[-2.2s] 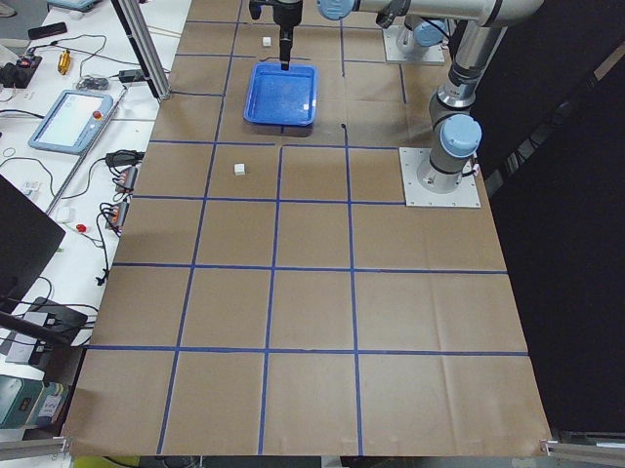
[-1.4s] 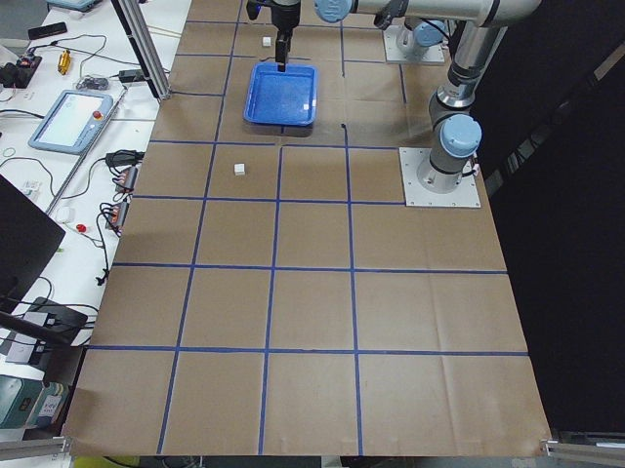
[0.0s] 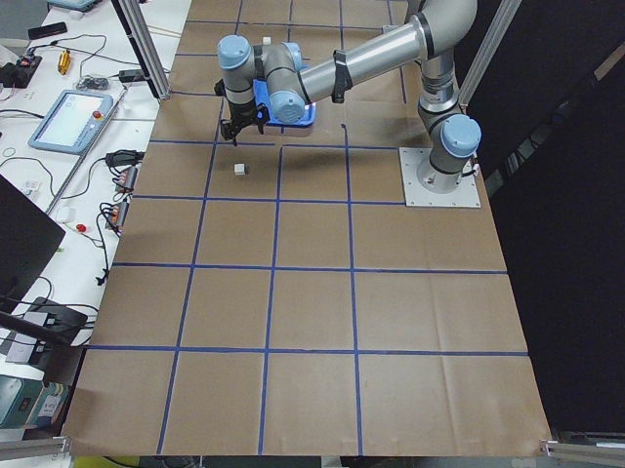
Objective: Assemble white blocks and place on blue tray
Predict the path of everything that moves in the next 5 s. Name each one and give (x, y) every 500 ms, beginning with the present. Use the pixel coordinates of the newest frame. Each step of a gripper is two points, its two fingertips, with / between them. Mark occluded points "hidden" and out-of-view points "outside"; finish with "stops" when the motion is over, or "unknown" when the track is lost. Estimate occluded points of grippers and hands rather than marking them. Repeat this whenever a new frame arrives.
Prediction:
small white block: (267, 42) (267, 42) (267, 42) (267, 42) (267, 42) (267, 42) (267, 42) (267, 41) (265, 36) (264, 31) (265, 24)
robot's left gripper: (236, 145)/(260, 135) (221, 162)/(248, 160) (222, 170)/(247, 168) (228, 172)/(251, 169) (230, 174)/(253, 171) (232, 174)/(253, 172) (237, 174)/(247, 173) (235, 164)/(245, 163) (246, 126)/(256, 126) (261, 101)/(270, 102) (271, 99)/(280, 100)
robot's right gripper: outside outside outside (279, 2)/(259, 3) (277, 28)/(258, 26) (280, 41)/(261, 39) (281, 44)/(262, 42) (278, 43)/(261, 42) (275, 44)/(264, 43) (272, 43)/(265, 42) (269, 32)/(261, 31)

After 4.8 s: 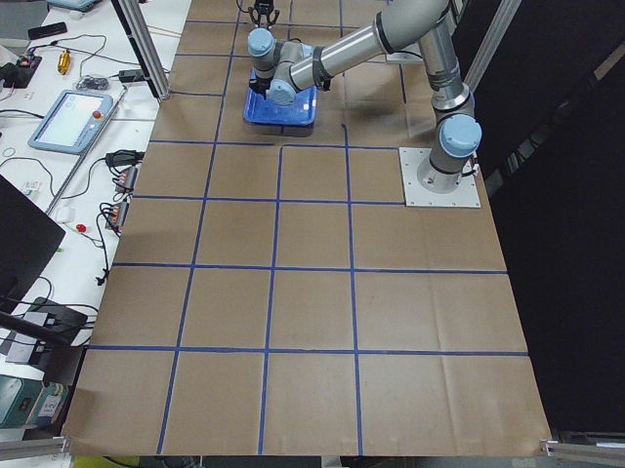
small white block: (264, 27) (269, 19) (273, 13) (274, 16) (275, 18) hidden hidden (290, 58) (288, 70) (287, 81) (288, 86)
robot's left gripper: (268, 98)/(276, 99) (277, 99)/(285, 100) (282, 98)/(291, 99) (285, 100)/(293, 101) (281, 99)/(297, 100) (279, 91)/(301, 91) (286, 83)/(311, 81) (282, 75)/(307, 69) (281, 68)/(301, 54) (284, 63)/(295, 46) (286, 64)/(295, 46)
robot's right gripper: (269, 37)/(261, 36) (273, 19)/(265, 19) (280, 18)/(272, 18) (282, 20)/(274, 20) (282, 21)/(274, 21) (284, 25)/(275, 25) (290, 37)/(282, 38) (296, 57)/(287, 57) (294, 73)/(285, 72) (292, 85)/(284, 84) (294, 89)/(286, 88)

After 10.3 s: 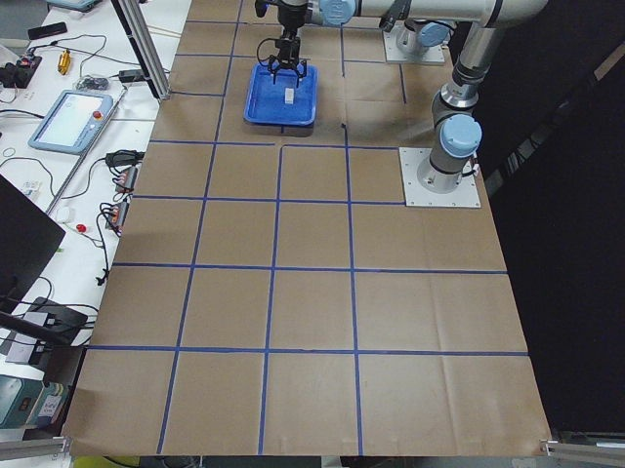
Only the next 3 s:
robot's right gripper: (297, 89)/(276, 86) (287, 78)/(266, 73) (284, 53)/(265, 48) (284, 29)/(274, 20) (289, 6)/outside outside outside

